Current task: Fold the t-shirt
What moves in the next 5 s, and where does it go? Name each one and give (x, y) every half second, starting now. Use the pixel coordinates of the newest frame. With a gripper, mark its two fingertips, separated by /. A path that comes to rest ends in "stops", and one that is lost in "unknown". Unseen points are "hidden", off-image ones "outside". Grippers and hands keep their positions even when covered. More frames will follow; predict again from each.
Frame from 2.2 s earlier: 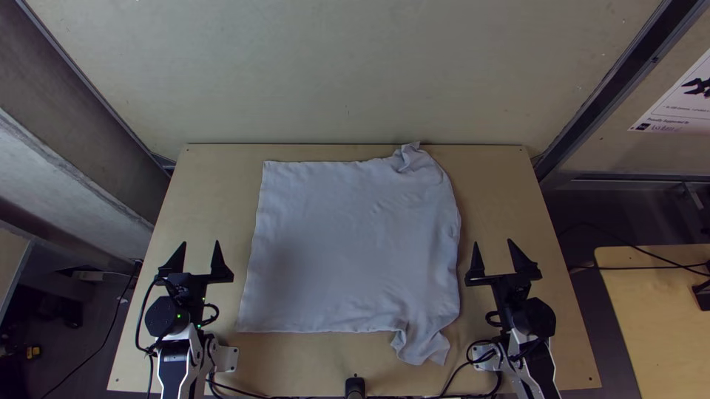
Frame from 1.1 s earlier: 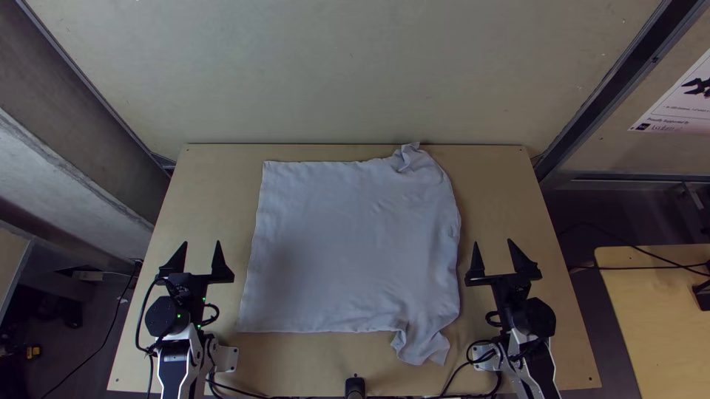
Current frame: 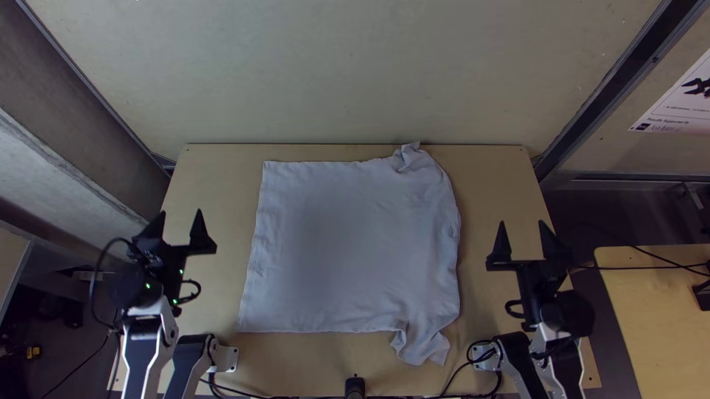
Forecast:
robot's left gripper: (167, 209)/(207, 207) (151, 141)/(194, 140) (186, 111)/(222, 109) (225, 124)/(255, 123) (240, 154)/(266, 153) (248, 165)/(273, 164) (252, 163)/(278, 164) (253, 163)/(278, 165) (253, 163)/(278, 165) (253, 163)/(279, 165) (245, 156)/(271, 156)
robot's right gripper: (499, 219)/(540, 218) (499, 149)/(543, 147) (479, 103)/(518, 104) (461, 111)/(490, 115) (450, 120)/(476, 126) (443, 125)/(468, 131) (437, 129)/(462, 135) (418, 150)/(441, 154) (412, 150)/(435, 154) (406, 150)/(428, 153) (423, 140)/(445, 145)

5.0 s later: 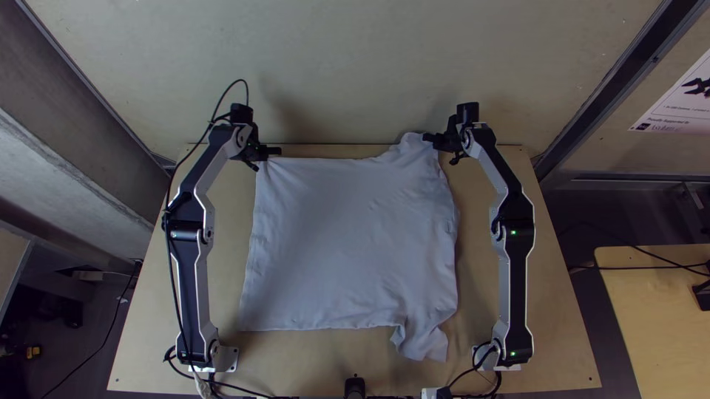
light grey t-shirt: (356, 244) (354, 243) (354, 244) (354, 251) (354, 258) stops
robot's left gripper: (245, 156)/(271, 156) (243, 159)/(269, 157) (239, 162)/(267, 159) (235, 176)/(263, 174) (233, 205)/(261, 203) (240, 225)/(267, 224) (234, 224)/(262, 225) (223, 245)/(254, 249) (217, 291)/(247, 300) (219, 306)/(248, 318) (219, 315)/(247, 330)
robot's right gripper: (423, 140)/(445, 145) (427, 143)/(450, 149) (432, 151)/(457, 156) (438, 164)/(465, 169) (436, 193)/(463, 198) (436, 221)/(462, 224) (448, 217)/(476, 222) (466, 233)/(497, 239) (465, 259)/(498, 263) (462, 265)/(495, 268) (460, 266)/(492, 269)

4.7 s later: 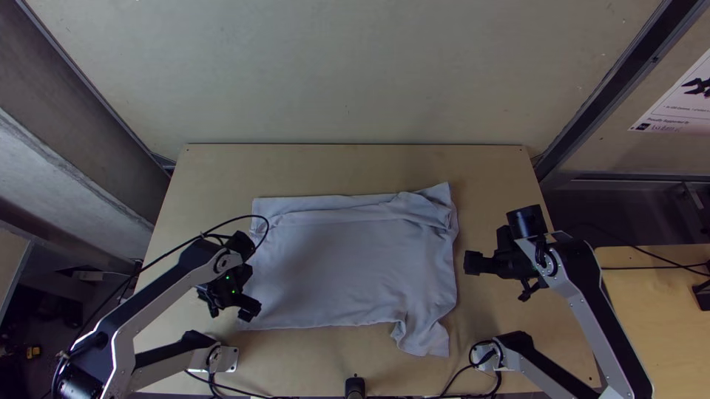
light grey t-shirt: (354, 264) (354, 264) (354, 263) (356, 259) (356, 258) (356, 258) (356, 256) (358, 248) (358, 236) (357, 224) (356, 221)
robot's left gripper: (219, 308)/(248, 321) (221, 316)/(249, 331) (234, 307)/(259, 323) (228, 292)/(254, 306) (226, 292)/(253, 305) (225, 293)/(252, 305) (223, 292)/(250, 303) (227, 278)/(255, 286) (231, 248)/(260, 255) (236, 223)/(264, 229) (243, 209)/(270, 214)
robot's right gripper: (461, 265)/(494, 269) (459, 266)/(492, 269) (452, 295)/(484, 294) (442, 323)/(473, 318) (431, 324)/(461, 317) (423, 320)/(452, 313) (420, 314)/(449, 305) (445, 290)/(475, 286) (451, 256)/(481, 252) (444, 220)/(474, 218) (436, 203)/(463, 201)

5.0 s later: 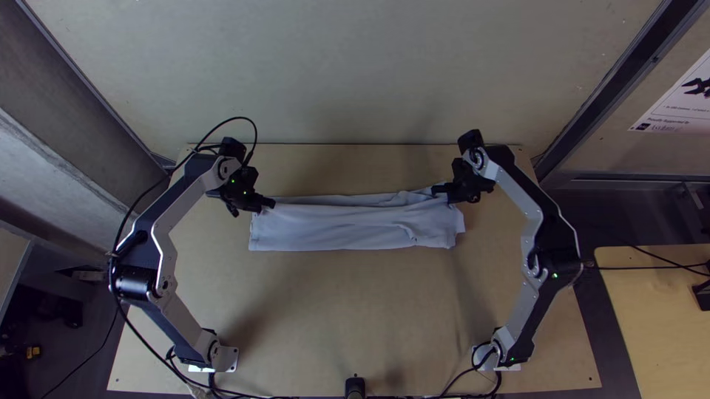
light grey t-shirt: (356, 221) (356, 219) (356, 219) (356, 219) (356, 219) (356, 219) (360, 218) (352, 219) (306, 221) (266, 221) (278, 220)
robot's left gripper: (243, 209)/(270, 214) (249, 211)/(274, 216) (244, 215)/(270, 216) (232, 222)/(252, 214) (231, 231)/(247, 223) (252, 228)/(267, 219) (283, 222)/(304, 220) (272, 222)/(296, 216) (214, 221)/(241, 217) (172, 212)/(204, 214) (196, 191)/(229, 201)
robot's right gripper: (436, 203)/(463, 201) (430, 201)/(455, 200) (437, 199)/(464, 198) (456, 175)/(488, 174) (484, 157)/(519, 162) (487, 162)/(522, 168) (484, 168)/(519, 175) (474, 185)/(507, 192) (466, 197)/(497, 205) (466, 202)/(498, 209) (472, 203)/(504, 211)

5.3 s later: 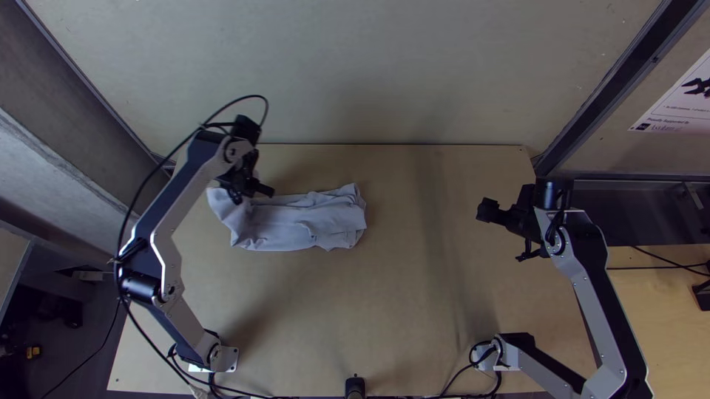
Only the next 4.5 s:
light grey t-shirt: (286, 218) (306, 219) (312, 219) stops
robot's left gripper: (224, 186)/(256, 198) (276, 193)/(304, 206) (327, 210)/(354, 216) (372, 200)/(396, 193) (336, 178)/(362, 176) (245, 140)/(278, 138) (156, 160)/(198, 160) (131, 211)/(179, 208) (159, 227)/(202, 226) (187, 239)/(224, 241)
robot's right gripper: (476, 205)/(507, 214) (480, 211)/(511, 221) (477, 216)/(506, 226) (471, 224)/(500, 233) (479, 197)/(510, 205) (513, 156)/(553, 158) (558, 171)/(610, 172) (553, 226)/(605, 226) (513, 227)/(555, 227) (481, 241)/(514, 240)

